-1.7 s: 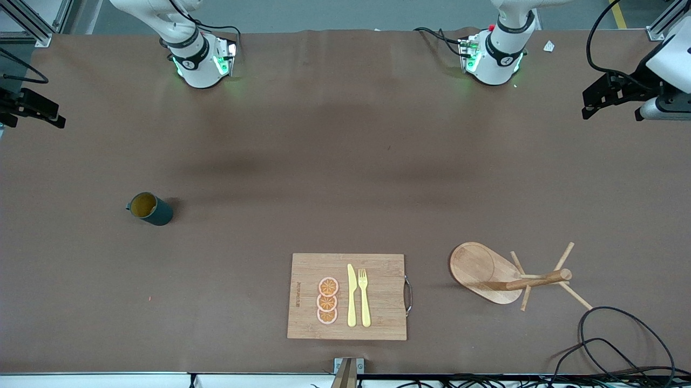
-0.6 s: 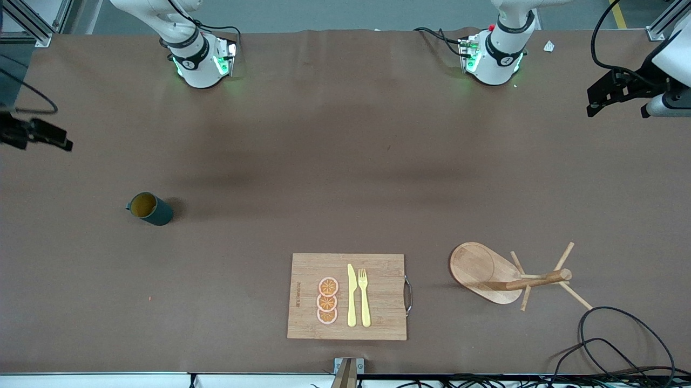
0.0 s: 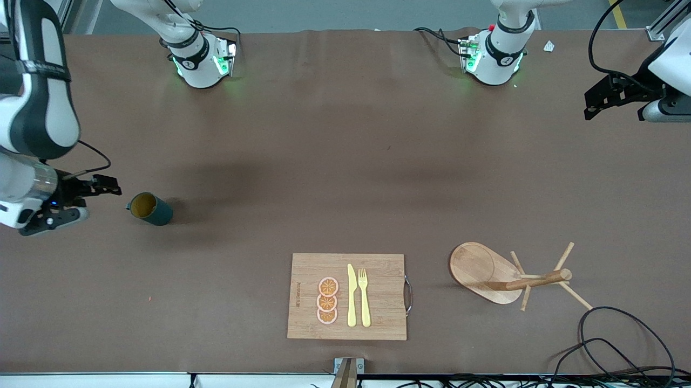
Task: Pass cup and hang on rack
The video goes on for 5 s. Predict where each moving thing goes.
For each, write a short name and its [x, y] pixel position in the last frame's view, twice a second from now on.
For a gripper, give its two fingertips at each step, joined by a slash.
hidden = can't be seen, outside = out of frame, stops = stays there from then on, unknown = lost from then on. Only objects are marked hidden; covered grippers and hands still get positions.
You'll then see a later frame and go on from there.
dark teal cup: [151, 209] [151, 209] [151, 209] [155, 208] [173, 200] [203, 191] [264, 181] [312, 179] [336, 181] [343, 182] [343, 182]
robot's left gripper: [587, 116]/[637, 117] [584, 126]/[632, 126] [582, 131]/[629, 131] [587, 131]/[635, 131] [594, 131]/[642, 130] [593, 131]/[641, 130] [591, 126]/[638, 125] [590, 123]/[637, 123] [579, 148]/[623, 148] [586, 152]/[632, 152] [576, 156]/[621, 154]
robot's right gripper: [84, 202]/[117, 191] [113, 214]/[139, 198] [124, 218]/[148, 201] [136, 214]/[146, 207] [143, 205]/[145, 204] [184, 192]/[186, 192] [252, 177]/[254, 177] [300, 175]/[302, 175] [327, 176]/[328, 176] [331, 174]/[335, 175] [322, 170]/[345, 177]

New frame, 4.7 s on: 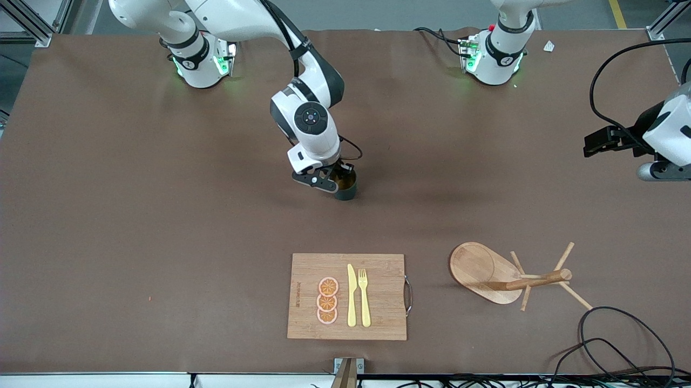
robot's left gripper: [587, 153]/[632, 153] [551, 161]/[595, 156] [451, 178]/[489, 167] [387, 181]/[418, 164] [347, 160]/[373, 140] [331, 167]/[355, 151] [324, 163]/[347, 150] [328, 168]/[349, 157] [336, 169]/[346, 164] [330, 172]/[335, 170] [330, 178]/[334, 174]
robot's right gripper: [327, 172]/[340, 176] [308, 169]/[337, 176] [226, 178]/[259, 179] [139, 185]/[173, 180] [93, 179]/[129, 177] [80, 177]/[117, 176] [67, 170]/[107, 169] [64, 169]/[103, 170] [59, 169]/[98, 171] [44, 170]/[85, 171] [52, 164]/[93, 165]

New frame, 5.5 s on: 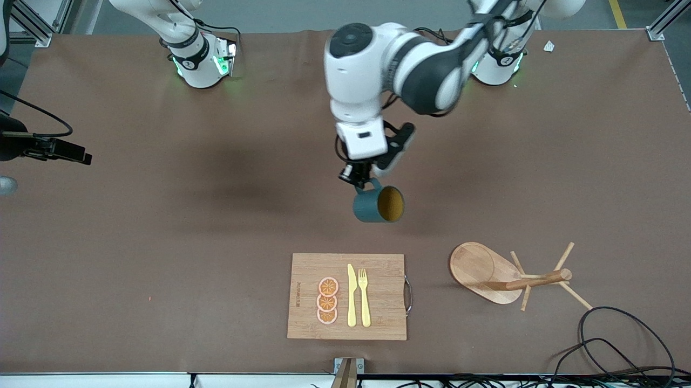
dark teal cup: [378, 204] [429, 224] [464, 238] [486, 248] [490, 262] [492, 271] [493, 274] [504, 277] [512, 280] [520, 282] [521, 282]
robot's left gripper: [361, 187]/[365, 181] [414, 208]/[417, 201] [461, 226]/[460, 217] [491, 237]/[489, 228] [492, 252]/[490, 243] [504, 262]/[501, 253] [503, 266]/[501, 257] [516, 271]/[513, 262] [526, 274]/[523, 265] [533, 276]/[530, 267] [534, 277]/[531, 269]
robot's right gripper: [48, 156]/[88, 160] [36, 144]/[76, 149] [28, 126]/[69, 130] [13, 116]/[57, 119] [20, 109]/[63, 113] stops

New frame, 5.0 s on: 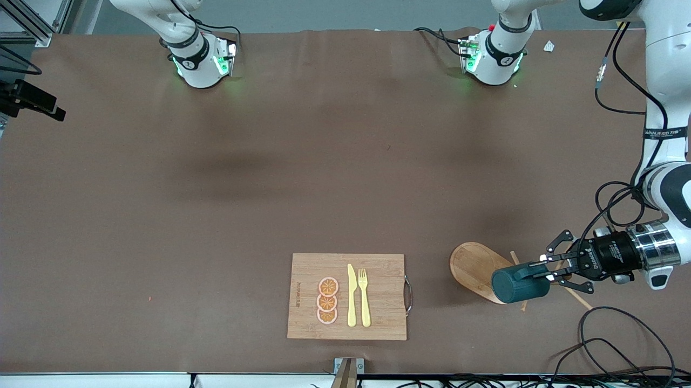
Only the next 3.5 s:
robot's left gripper: [534, 277]/[531, 269] [540, 288]/[530, 259] [559, 284]/[542, 239] [521, 243]/[525, 207] [535, 211]/[566, 191] [599, 155]/[645, 146] [620, 112]/[670, 110] [595, 104]/[644, 105]

